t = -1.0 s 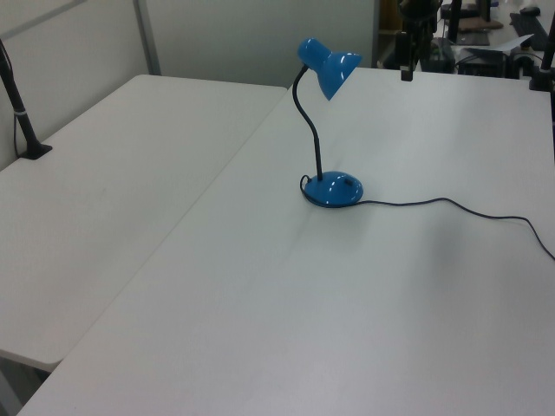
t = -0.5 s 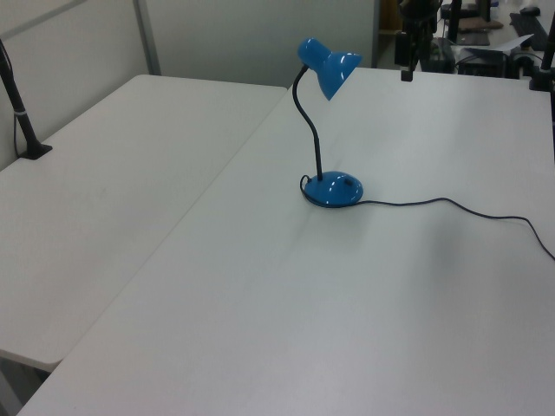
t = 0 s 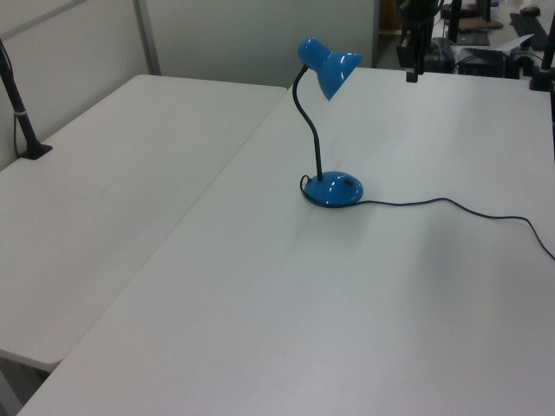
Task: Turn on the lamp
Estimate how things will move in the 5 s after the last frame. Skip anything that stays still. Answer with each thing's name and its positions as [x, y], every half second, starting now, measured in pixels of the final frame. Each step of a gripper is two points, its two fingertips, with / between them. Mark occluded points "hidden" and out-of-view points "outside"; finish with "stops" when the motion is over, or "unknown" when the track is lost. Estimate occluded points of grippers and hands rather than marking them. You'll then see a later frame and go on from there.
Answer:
gripper: [418, 73]/[412, 82] [410, 94]/[409, 94] [397, 151]/[397, 151] [381, 181]/[381, 181] [362, 184]/[362, 184] [352, 178]/[351, 179] [347, 176]/[347, 176] [345, 179]/[345, 179] [343, 179]/[343, 180] [369, 176]/[369, 176] [403, 152]/[402, 154]

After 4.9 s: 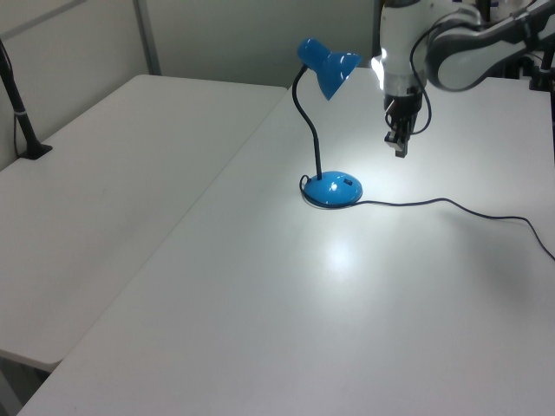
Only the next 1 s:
gripper: [401, 154]/[400, 156] [413, 99]/[406, 106] [424, 66]/[406, 84]

